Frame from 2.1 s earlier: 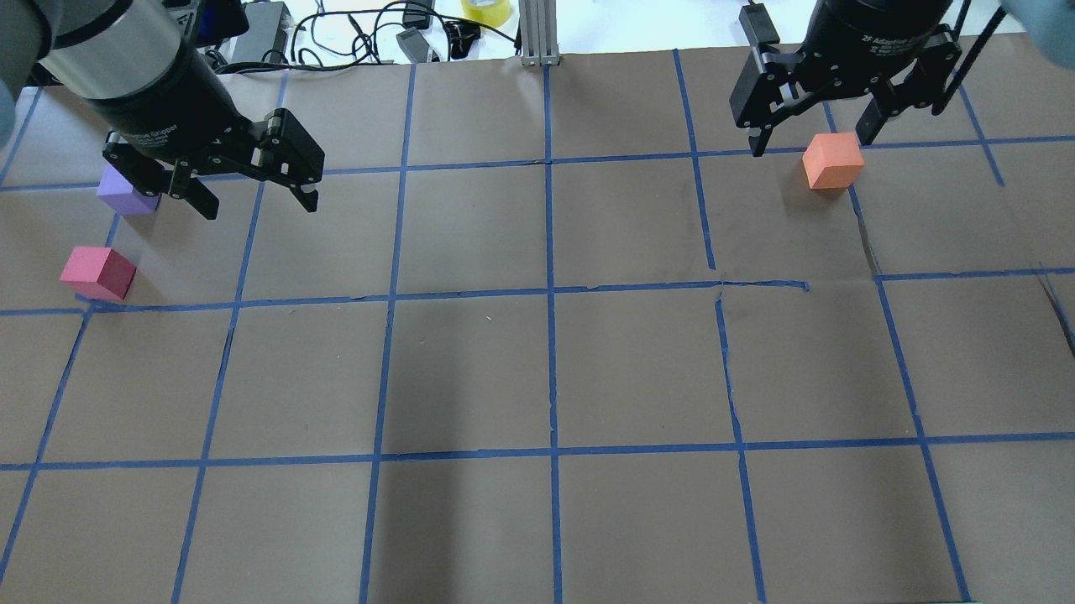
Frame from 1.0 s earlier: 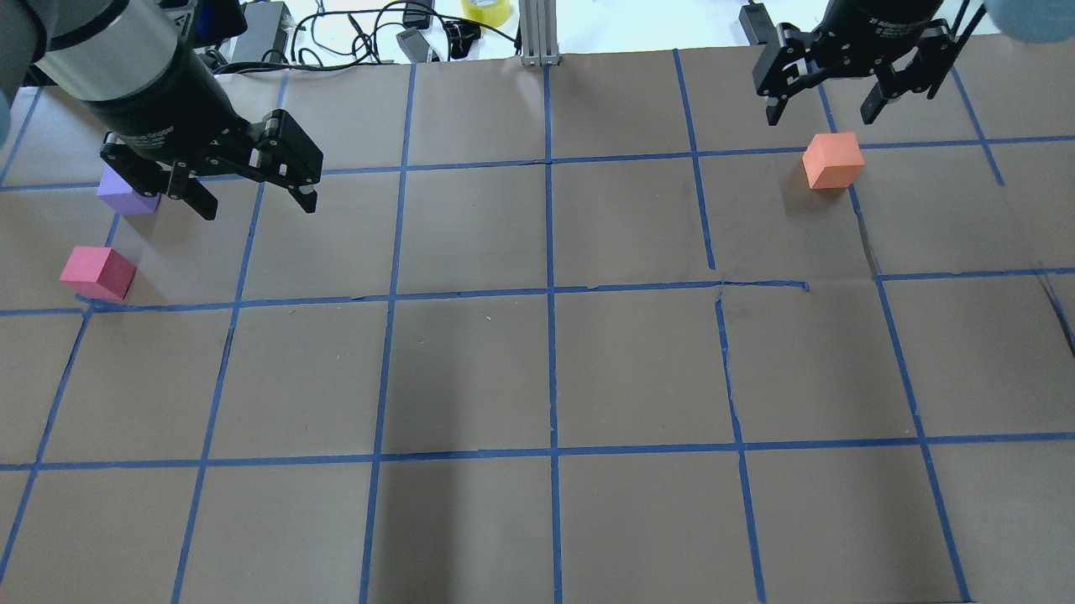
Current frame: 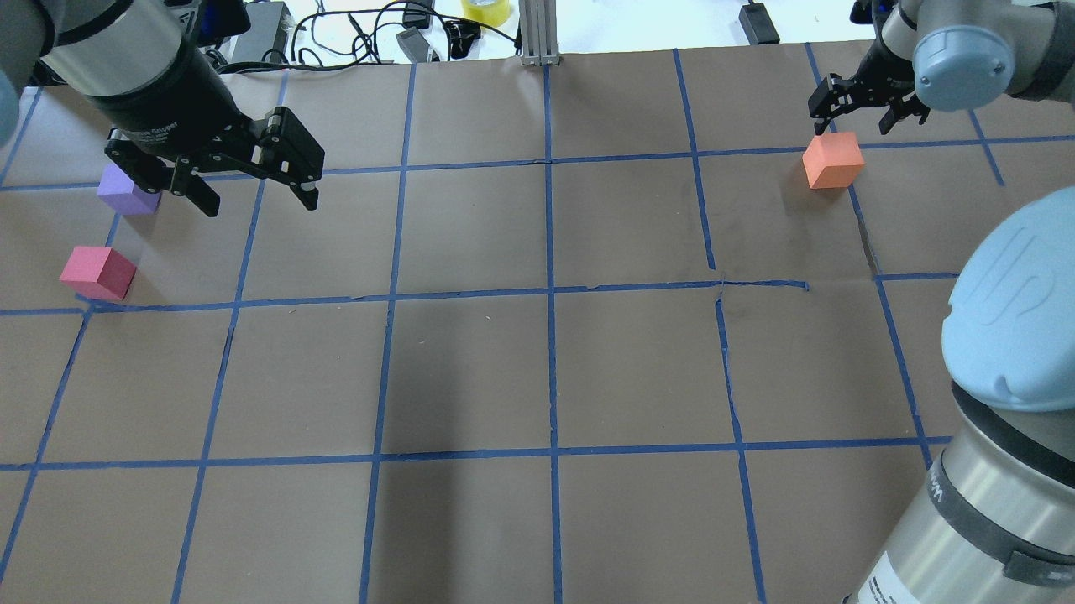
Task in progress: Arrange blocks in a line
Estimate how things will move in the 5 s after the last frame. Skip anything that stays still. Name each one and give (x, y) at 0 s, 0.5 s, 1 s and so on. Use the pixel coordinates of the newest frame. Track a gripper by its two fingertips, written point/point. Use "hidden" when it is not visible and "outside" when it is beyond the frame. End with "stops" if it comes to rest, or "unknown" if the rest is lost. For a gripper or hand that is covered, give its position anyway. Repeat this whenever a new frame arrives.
orange block: (833, 161) (833, 161) (833, 160) (811, 149) (729, 138) (611, 164) (526, 192) stops
robot's left gripper: (223, 211)/(313, 204) (221, 208)/(311, 200) (223, 207)/(313, 200) (223, 208)/(313, 201) (223, 206)/(312, 198) (227, 204)/(315, 197) (229, 211)/(317, 203) (231, 212)/(319, 205) (233, 202)/(318, 196) (251, 153)/(331, 147) (293, 144)/(362, 139)
robot's right gripper: (823, 129)/(882, 128) (815, 151)/(872, 149) (814, 161)/(862, 160) (808, 147)/(843, 147) (707, 136)/(742, 133) (589, 162)/(625, 163) (505, 196)/(539, 199) (513, 197)/(546, 195) (519, 202)/(551, 201) (512, 197)/(557, 196) (540, 163)/(600, 164)

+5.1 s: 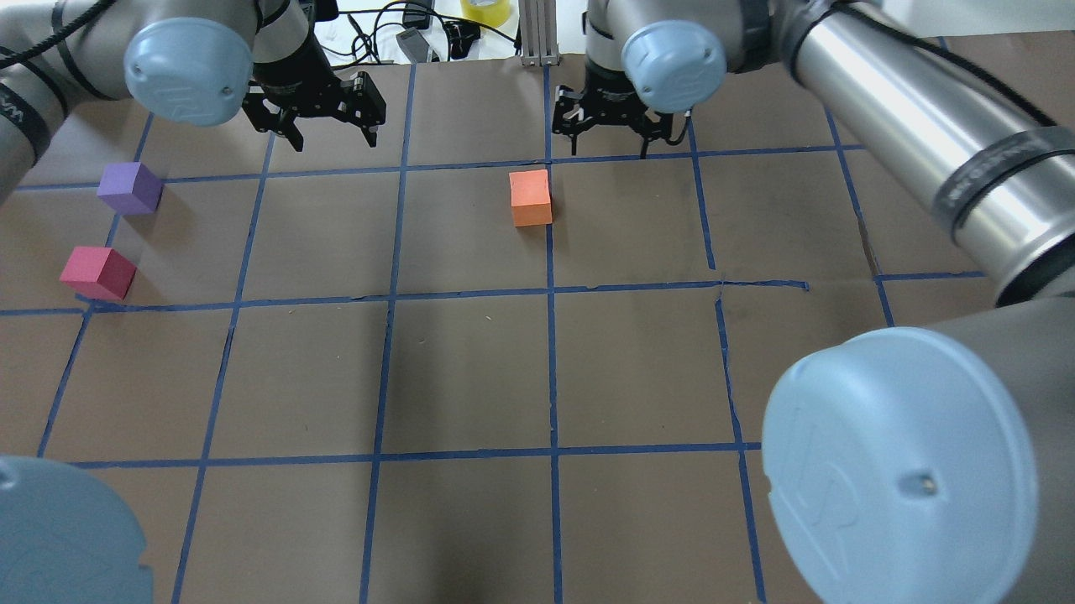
orange block: (531, 198) (531, 198) (531, 198) (531, 198) (532, 199) (515, 188) (450, 153) (301, 144) (164, 162) (90, 189) (73, 202)
robot's left gripper: (304, 145)/(371, 140) (408, 161)/(469, 153) (485, 166)/(541, 154) (507, 192)/(561, 181) (509, 200)/(561, 194) (513, 193)/(543, 192) (440, 157)/(473, 156) (297, 133)/(332, 127) (150, 167)/(185, 163) (71, 191)/(104, 194) (66, 206)/(98, 209)
robot's right gripper: (575, 152)/(637, 155) (681, 126)/(754, 127) (721, 99)/(805, 97) (739, 96)/(827, 88) (739, 109)/(826, 101) (738, 120)/(825, 112) stops

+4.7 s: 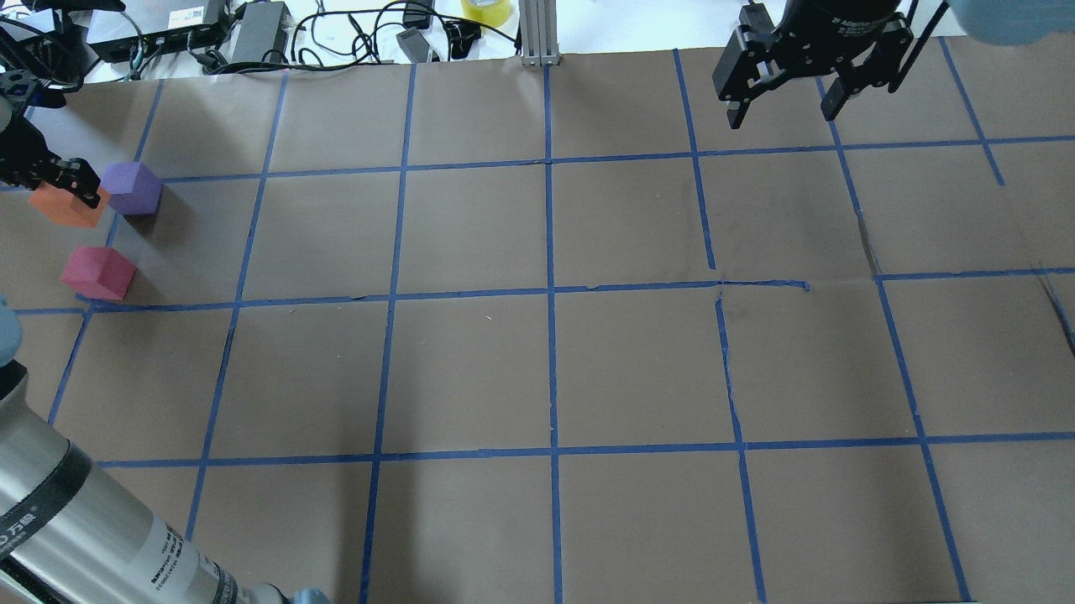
orange block: (69, 198) (76, 206) (90, 214) (102, 223) (109, 227) stops
robot's left gripper: (63, 199)/(95, 202) (68, 208)/(100, 210) (79, 214)/(110, 216) (97, 223)/(126, 224) (106, 228)/(135, 229) (110, 231)/(138, 232) (92, 227)/(141, 228) (37, 192)/(96, 194) outside/(71, 174) (159, 175)/(245, 154) (254, 195)/(342, 178)

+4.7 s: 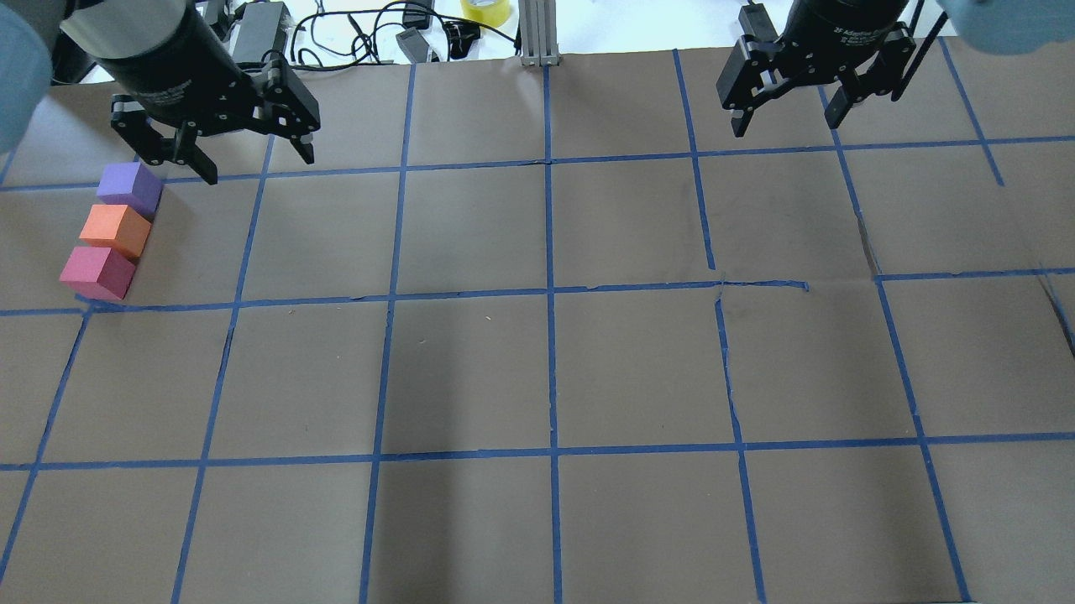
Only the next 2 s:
robot's left gripper: (217, 178)/(305, 158) (257, 200)/(346, 185) (258, 206)/(347, 191) stops

